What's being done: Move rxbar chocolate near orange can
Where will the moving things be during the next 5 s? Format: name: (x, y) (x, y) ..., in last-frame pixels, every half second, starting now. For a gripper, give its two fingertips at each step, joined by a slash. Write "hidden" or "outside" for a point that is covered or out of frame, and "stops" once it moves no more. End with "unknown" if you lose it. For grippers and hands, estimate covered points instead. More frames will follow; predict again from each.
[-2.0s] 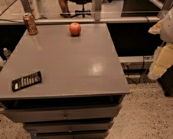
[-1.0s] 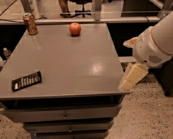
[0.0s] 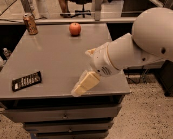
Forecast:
black chocolate rxbar: (27, 81) (27, 81) (27, 81) (27, 81) (27, 81) (27, 81) (27, 81) (26, 81) (25, 80) (25, 79) (25, 78)
robot gripper with yellow fingers: (74, 94)/(85, 53) (71, 93)/(83, 52) (62, 89)/(76, 52) (51, 87)/(66, 51) (44, 86)/(58, 51) (39, 87)/(53, 53) (36, 87)/(49, 54) (35, 86)/(47, 57) (33, 81)/(42, 63) (33, 76)/(38, 67) (36, 73)/(38, 68)

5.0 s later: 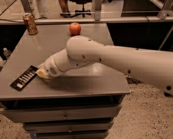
black chocolate rxbar: (25, 78) (24, 78) (25, 78) (27, 78) (36, 74) (48, 69) (54, 67) (57, 65) (56, 59) (55, 52) (53, 45)
robot gripper with yellow fingers: (36, 73)/(38, 68) (36, 73)/(38, 69) (36, 72)/(38, 69) (37, 71)/(39, 68) (44, 66)/(46, 63) (52, 60)/(54, 57) (58, 57)/(59, 54) (60, 53)/(61, 51) (59, 48)/(60, 46) (55, 41)/(57, 39) (52, 34)/(54, 32)

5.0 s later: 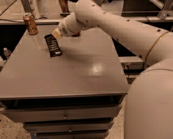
black chocolate rxbar: (53, 45) (49, 42) (46, 38) (45, 35) (44, 34) (43, 34) (42, 33) (41, 35) (41, 36) stops
robot gripper with yellow fingers: (52, 34)/(54, 32) (48, 32)/(49, 30) (45, 28)/(47, 26) (44, 25)/(45, 23) (43, 24)/(44, 22) (42, 24)/(43, 22) (41, 24)/(42, 23) (38, 27)/(42, 21) (35, 31)/(43, 20) (36, 32)/(47, 19) (46, 30)/(59, 16)

